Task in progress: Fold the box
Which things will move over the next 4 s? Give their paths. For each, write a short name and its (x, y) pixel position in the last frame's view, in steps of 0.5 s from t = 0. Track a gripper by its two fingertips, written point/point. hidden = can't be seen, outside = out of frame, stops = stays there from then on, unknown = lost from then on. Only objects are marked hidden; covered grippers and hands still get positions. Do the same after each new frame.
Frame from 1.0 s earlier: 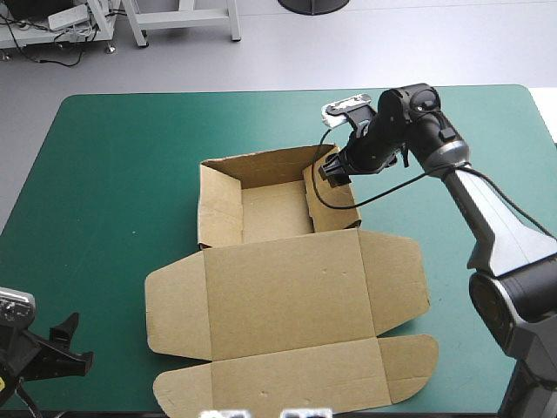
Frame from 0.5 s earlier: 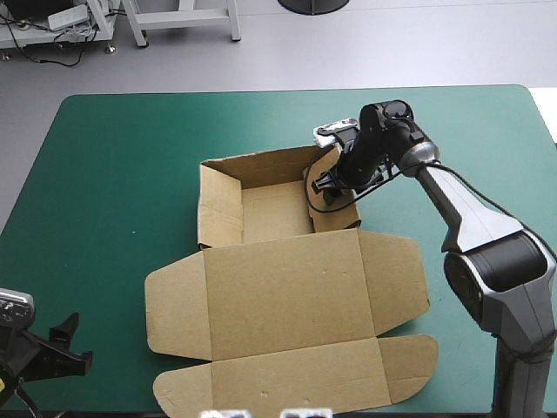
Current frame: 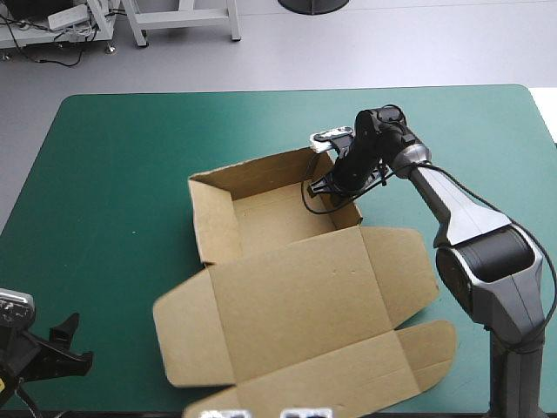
brown cardboard box: (298, 293) (367, 267) (429, 248) (462, 245) stops
left gripper: (76, 315)/(91, 356) (76, 315)/(90, 356) (76, 315)/(90, 355) (78, 315)/(92, 354) (87, 311)/(102, 344) (96, 305)/(113, 331) (101, 301)/(118, 327) (114, 304)/(129, 331) (123, 312)/(137, 336)
right gripper: (334, 201)/(342, 199) (404, 179)/(411, 177) (481, 170)/(488, 168) (524, 178)/(538, 177) (505, 135)/(519, 146) (465, 110)/(472, 139) (439, 205)/(451, 238) (449, 290)/(462, 323) (448, 315)/(460, 347)

